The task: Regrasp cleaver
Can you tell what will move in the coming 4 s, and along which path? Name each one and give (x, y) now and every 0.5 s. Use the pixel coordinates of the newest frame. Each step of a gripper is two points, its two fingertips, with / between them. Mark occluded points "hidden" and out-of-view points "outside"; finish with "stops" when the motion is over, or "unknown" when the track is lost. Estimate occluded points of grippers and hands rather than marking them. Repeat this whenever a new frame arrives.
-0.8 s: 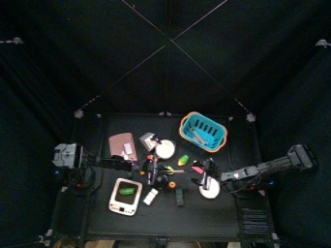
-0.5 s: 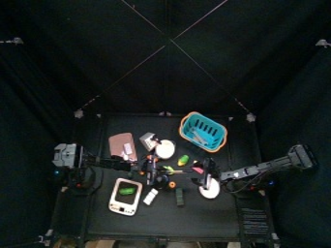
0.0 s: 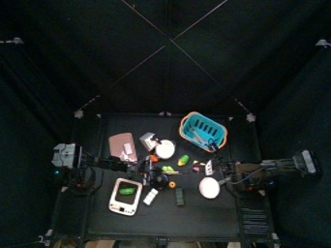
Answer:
robot's right gripper: (189, 168)/(194, 164) (198, 162)/(205, 158) (192, 175)/(194, 163) (188, 179)/(188, 167) (186, 180)/(187, 168) (186, 177)/(186, 167) (185, 172)/(186, 166) (184, 171)/(185, 167) (186, 174)/(187, 170)

